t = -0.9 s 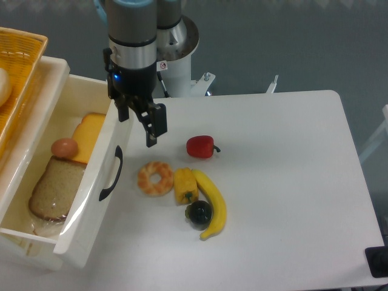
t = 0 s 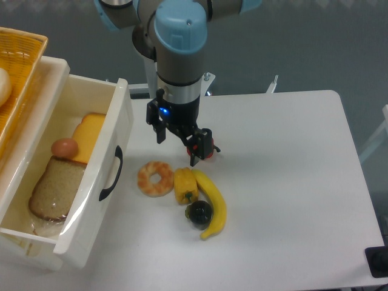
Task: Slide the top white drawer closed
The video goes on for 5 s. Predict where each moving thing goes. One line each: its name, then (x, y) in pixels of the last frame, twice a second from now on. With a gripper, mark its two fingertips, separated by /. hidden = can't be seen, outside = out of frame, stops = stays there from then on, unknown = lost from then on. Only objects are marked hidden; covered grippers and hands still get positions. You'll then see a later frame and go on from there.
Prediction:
white drawer with black handle: (73, 168) (73, 168) (73, 168) (73, 168) (73, 168) (73, 168) (73, 168) (73, 168) (68, 167) (60, 165) (49, 163)
slice of bread: (57, 189) (57, 189) (57, 189) (57, 189) (57, 189) (57, 189) (57, 189) (57, 189) (53, 188) (43, 186) (32, 184)
orange cheese slice: (89, 138) (89, 138) (89, 138) (89, 138) (89, 138) (89, 138) (89, 138) (89, 138) (84, 137) (75, 135) (63, 133)
gripper: (193, 165)/(163, 143) (199, 170)/(166, 152) (214, 182)/(180, 168) (203, 189)/(168, 182) (195, 194)/(160, 187) (180, 197)/(146, 188) (169, 198)/(135, 188) (167, 198)/(133, 187) (161, 197)/(127, 186) (153, 197)/(119, 185) (139, 195)/(105, 181)

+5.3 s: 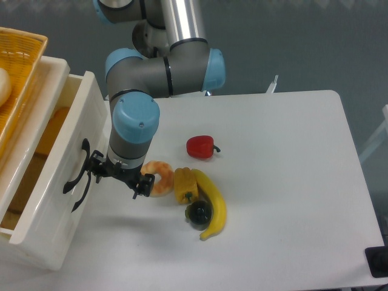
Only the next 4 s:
white drawer with black handle: (42, 161) (36, 160) (32, 159) stops
gripper: (133, 195)/(100, 180) (127, 193)/(94, 178) (122, 193)/(89, 177) (122, 193)/(89, 177) (121, 193)/(88, 176) (121, 194)/(88, 177) (134, 199)/(102, 180) (181, 202)/(153, 177) (214, 186)/(193, 158)

